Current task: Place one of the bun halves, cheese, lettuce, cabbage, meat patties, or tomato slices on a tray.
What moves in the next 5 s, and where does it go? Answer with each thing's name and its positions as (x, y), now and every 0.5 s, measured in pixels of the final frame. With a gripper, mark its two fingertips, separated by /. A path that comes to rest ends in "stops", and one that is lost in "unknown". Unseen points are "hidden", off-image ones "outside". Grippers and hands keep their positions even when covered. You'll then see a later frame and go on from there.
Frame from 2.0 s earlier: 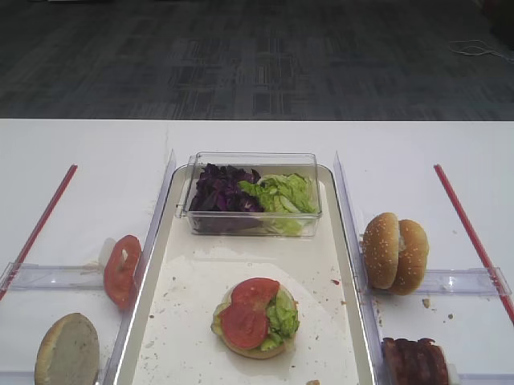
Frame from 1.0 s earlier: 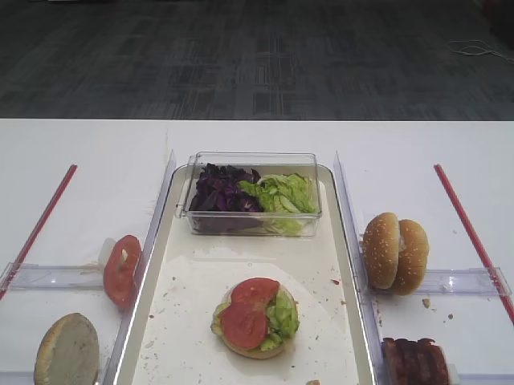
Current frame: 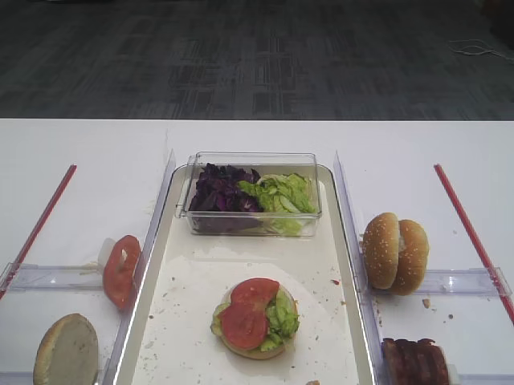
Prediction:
purple cabbage strips: (218, 193) (218, 193) (218, 193) (218, 193) (218, 193) hidden hidden hidden hidden hidden (171, 187)
robot's left gripper: outside outside/(20, 198) (17, 161)/(50, 161) (97, 166)/(127, 170) (211, 179)/(239, 190) (208, 188)/(234, 198) (210, 204)/(234, 214) (216, 208)/(219, 209) (215, 165)/(218, 166) (204, 159)/(207, 160) (191, 174)/(193, 176)

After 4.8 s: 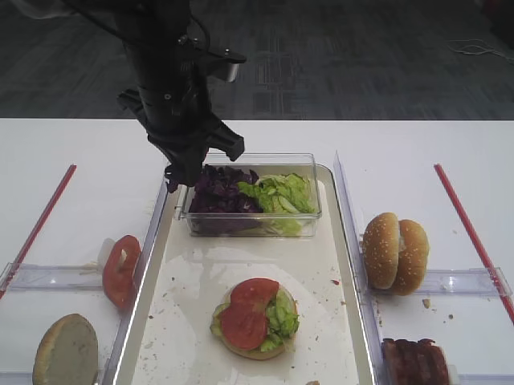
purple cabbage strips: (181, 175) (160, 200) (139, 225) (144, 238) (206, 295) (230, 301) (234, 310) (237, 311) stops
robot's left gripper: (191, 173)/(194, 175) (195, 175)/(198, 176) (151, 223)/(154, 225) (152, 235)/(155, 237) (222, 290)/(225, 293) (244, 302)/(246, 305) (250, 293)/(260, 302) (238, 281)/(281, 322) (243, 253)/(290, 293) (197, 210)/(245, 241) outside/(7, 164)

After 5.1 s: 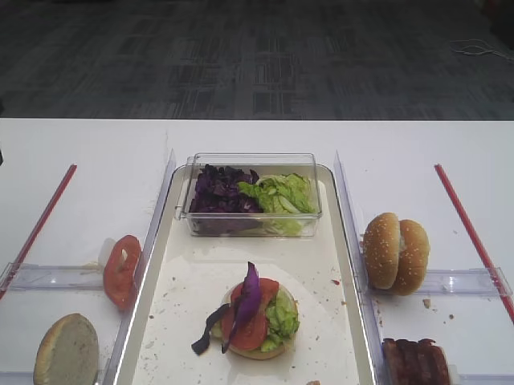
robot's left gripper: outside outside/(1, 158) outside outside outside stops

